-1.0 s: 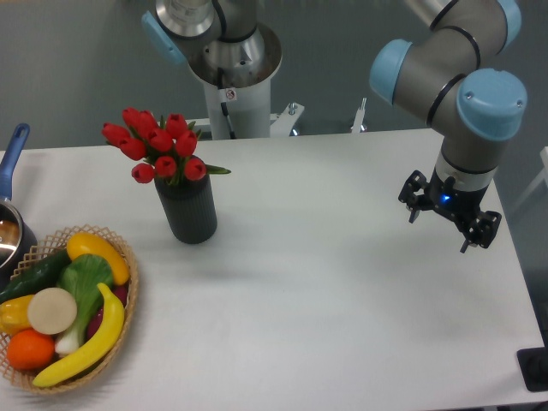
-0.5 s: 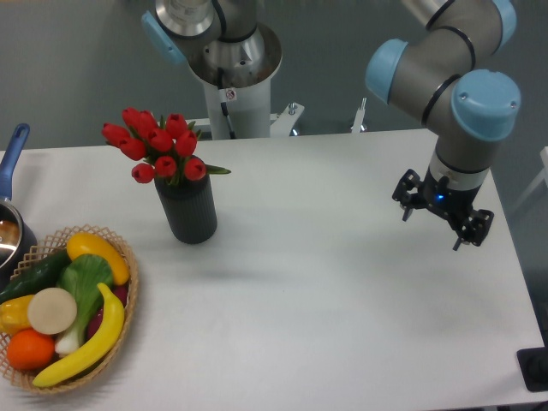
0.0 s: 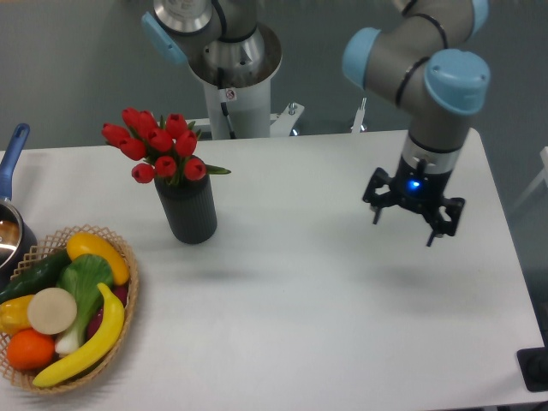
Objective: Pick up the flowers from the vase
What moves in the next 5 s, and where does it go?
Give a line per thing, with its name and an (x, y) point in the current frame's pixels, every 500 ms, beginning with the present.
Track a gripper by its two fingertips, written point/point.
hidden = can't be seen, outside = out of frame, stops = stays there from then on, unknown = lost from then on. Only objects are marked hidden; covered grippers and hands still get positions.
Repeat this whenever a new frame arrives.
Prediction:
red tulip bouquet: (163, 154) (163, 154) (163, 154) (163, 154) (163, 154) (162, 155) (162, 157) (154, 152) (149, 135) (141, 105) (132, 74)
gripper: (429, 240)/(379, 220) (371, 238)/(323, 218) (304, 199)/(260, 178) (247, 167)/(207, 145) (201, 164)/(165, 137) (190, 169)/(154, 139) (186, 177)/(159, 153) (171, 166)/(170, 166) (167, 152)/(167, 152) (159, 123)/(158, 122) (140, 88)/(140, 88)

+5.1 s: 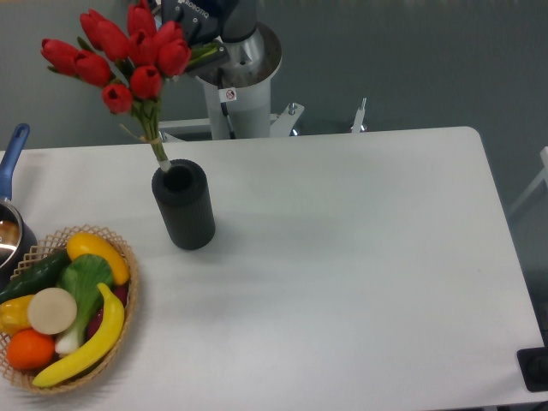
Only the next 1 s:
red tulip bouquet: (130, 68) (205, 105) (299, 165)
gripper: (143, 86)/(142, 86) (220, 107)/(219, 107) (311, 165)/(311, 165)

